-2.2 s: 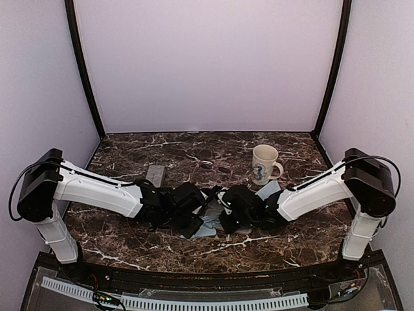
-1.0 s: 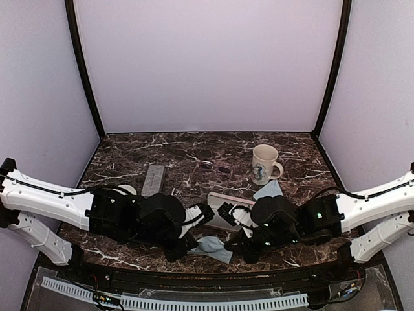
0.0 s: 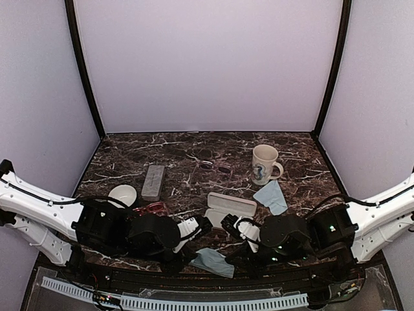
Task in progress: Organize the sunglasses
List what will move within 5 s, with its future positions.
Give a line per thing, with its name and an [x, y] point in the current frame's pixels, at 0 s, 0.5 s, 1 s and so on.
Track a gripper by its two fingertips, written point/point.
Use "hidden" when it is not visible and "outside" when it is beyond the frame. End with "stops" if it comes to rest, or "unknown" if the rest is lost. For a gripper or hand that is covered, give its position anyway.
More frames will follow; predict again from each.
light blue cleaning cloth: [213, 262] [215, 263] [214, 260] [215, 254] [216, 251] [216, 251] [216, 250] [215, 249] [215, 248] [215, 253] [215, 254]
robot's left gripper: [195, 255]/[195, 255] [193, 254]/[194, 255] [195, 251]/[195, 252] [197, 239]/[197, 239] [198, 236]/[198, 236] [200, 239]/[201, 239] [200, 235]/[200, 236] [199, 231]/[200, 232] [199, 234]/[199, 235] [200, 245]/[200, 246] [200, 252]/[200, 252]
robot's right gripper: [227, 260]/[227, 260] [230, 256]/[231, 256] [231, 250]/[231, 250] [232, 238]/[233, 238] [232, 234]/[232, 234] [234, 237]/[234, 237] [233, 233]/[233, 233] [232, 229]/[232, 229] [229, 231]/[230, 231] [231, 243]/[232, 243] [232, 250]/[232, 249]

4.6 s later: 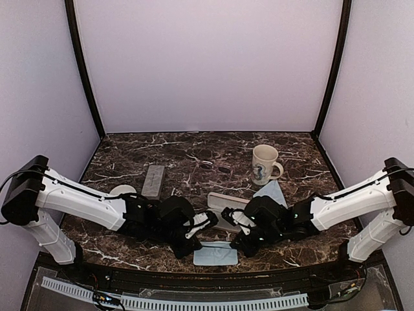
light blue cleaning cloth: [215, 254] [215, 255] [216, 255] [216, 255] [216, 255] [216, 255] [216, 255] [216, 255] [216, 255] [217, 254] [221, 240]
robot's left gripper: [200, 246]/[200, 247] [199, 255]/[200, 256] [198, 259]/[199, 261] [197, 260]/[199, 264] [191, 260]/[196, 270] [189, 241]/[197, 253] [193, 243]/[198, 250] [196, 246]/[200, 251] [196, 248]/[198, 251] [198, 247]/[199, 247] [203, 234]/[203, 235]
robot's right gripper: [232, 245]/[232, 245] [232, 252]/[232, 251] [231, 255]/[231, 255] [232, 261]/[235, 258] [234, 261]/[239, 255] [238, 246]/[247, 241] [234, 246]/[240, 242] [234, 247]/[237, 245] [234, 247]/[236, 246] [236, 244]/[236, 244] [240, 231]/[240, 231]

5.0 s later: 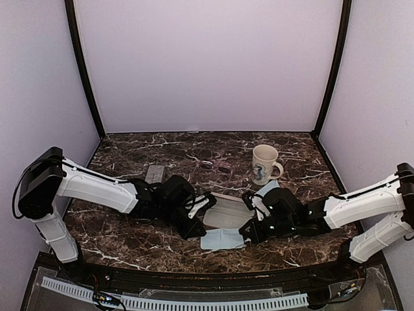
light blue cleaning cloth: [222, 239] [226, 228] [227, 223] stops
robot's left gripper: [204, 233]/[204, 233] [213, 217]/[213, 217] [212, 213]/[212, 213] [212, 211]/[212, 211] [213, 211]/[213, 212] [212, 210]/[214, 212] [202, 205]/[209, 210] [169, 210]/[183, 218] [169, 220]/[179, 225] [179, 235]/[183, 237] [184, 250]/[192, 255]
robot's right gripper: [240, 231]/[241, 231] [246, 222]/[246, 222] [247, 219]/[247, 219] [248, 215]/[248, 215] [248, 216]/[248, 216] [246, 216]/[249, 215] [246, 211]/[254, 209] [229, 220]/[244, 213] [222, 223]/[237, 215] [222, 224]/[237, 216] [220, 226]/[234, 218]

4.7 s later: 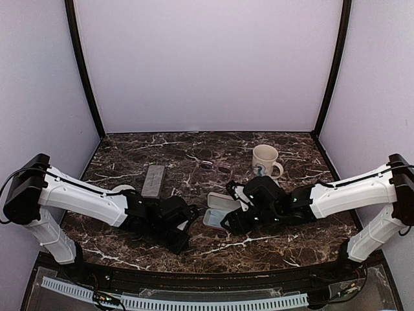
red translucent sunglasses: hidden hidden [173, 216] [175, 216] [174, 218] [177, 222] [184, 225] [189, 226] [190, 230] [190, 233] [192, 235]
robot's left gripper: [184, 245]/[187, 247] [180, 241]/[193, 249] [147, 222]/[163, 226] [147, 223]/[157, 225] [152, 225]/[156, 226] [154, 222]/[156, 222] [161, 226]/[163, 227] [167, 228]/[168, 229] [170, 231]/[172, 231] [172, 235]/[173, 235] [172, 236]/[173, 237]
robot's right gripper: [222, 224]/[237, 216] [212, 227]/[226, 221] [196, 233]/[210, 231] [188, 234]/[202, 232] [188, 234]/[201, 232] [190, 233]/[203, 228] [197, 247]/[207, 227] [193, 252]/[197, 226] [192, 259]/[192, 236] [194, 255]/[194, 239] [195, 252]/[195, 243]

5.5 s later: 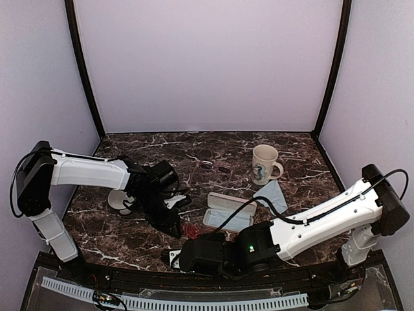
red translucent sunglasses: [193, 236] [201, 237] [204, 210] [206, 212] [209, 216] [214, 219] [215, 220] [212, 219] [211, 224] [210, 230] [208, 236]
robot's left gripper: [174, 235]/[180, 237] [176, 212]/[187, 215] [165, 191]/[176, 191] [176, 190]/[186, 190] [189, 198]/[199, 201] [196, 204]/[206, 208] [201, 205]/[211, 211] [189, 196]/[202, 203] [183, 205]/[193, 208] [189, 209]/[191, 236] [196, 218]/[192, 247]
robot's right gripper: [195, 250]/[195, 245] [206, 248]/[207, 242] [218, 217]/[221, 211] [218, 215]/[220, 209] [217, 216]/[220, 210] [220, 217]/[222, 212] [221, 217]/[224, 212] [222, 218]/[224, 213] [221, 222]/[223, 216] [221, 229]/[222, 223] [221, 235]/[221, 229]

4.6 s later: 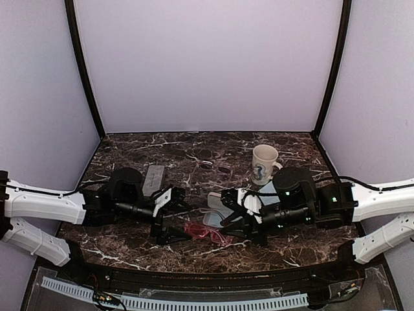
robot's left gripper: [191, 209]/[191, 238] [197, 220]/[193, 248] [200, 224]/[195, 245] [195, 222]/[191, 247] [196, 217]/[193, 239] [196, 222]/[193, 238] [193, 222]/[191, 238] [192, 218]/[191, 234] [192, 218]/[191, 234] [191, 220]/[190, 235] [191, 222]/[190, 237]
robot's right gripper: [221, 231]/[221, 225] [221, 235]/[221, 229] [221, 231]/[222, 226] [225, 232]/[225, 226] [225, 228]/[225, 222] [225, 227]/[226, 222] [223, 232]/[225, 221] [228, 228]/[235, 207] [230, 215]/[233, 207] [223, 220]/[224, 215] [217, 228]/[218, 224]

